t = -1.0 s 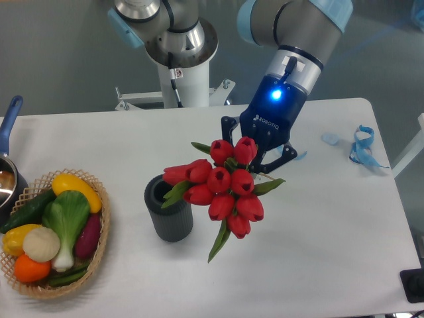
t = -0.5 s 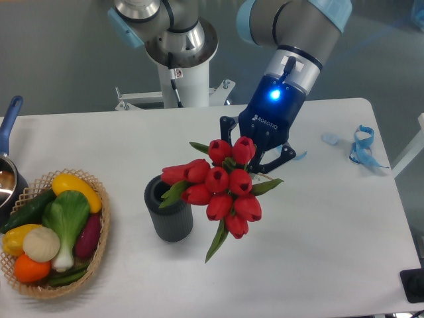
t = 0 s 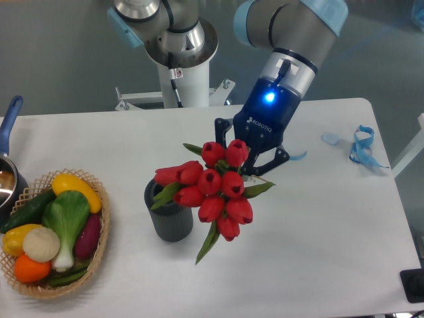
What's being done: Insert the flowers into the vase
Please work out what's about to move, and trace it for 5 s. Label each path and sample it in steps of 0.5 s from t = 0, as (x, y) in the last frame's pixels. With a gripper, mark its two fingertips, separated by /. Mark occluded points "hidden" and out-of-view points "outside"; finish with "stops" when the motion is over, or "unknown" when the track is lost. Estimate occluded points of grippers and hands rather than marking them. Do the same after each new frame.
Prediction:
red tulip bouquet: (217, 187) (184, 170) (153, 149) (136, 140) (137, 153) (147, 173) (150, 181) (162, 184) (170, 184) stops
gripper: (231, 191)/(224, 187) (200, 190)/(193, 184) (160, 162)/(154, 155) (140, 162)/(135, 155) (146, 176)/(141, 170) (154, 191)/(148, 184) (153, 196)/(147, 187) (170, 204)/(148, 176) (181, 206)/(156, 175) (201, 191)/(173, 164) (286, 146)/(249, 134)

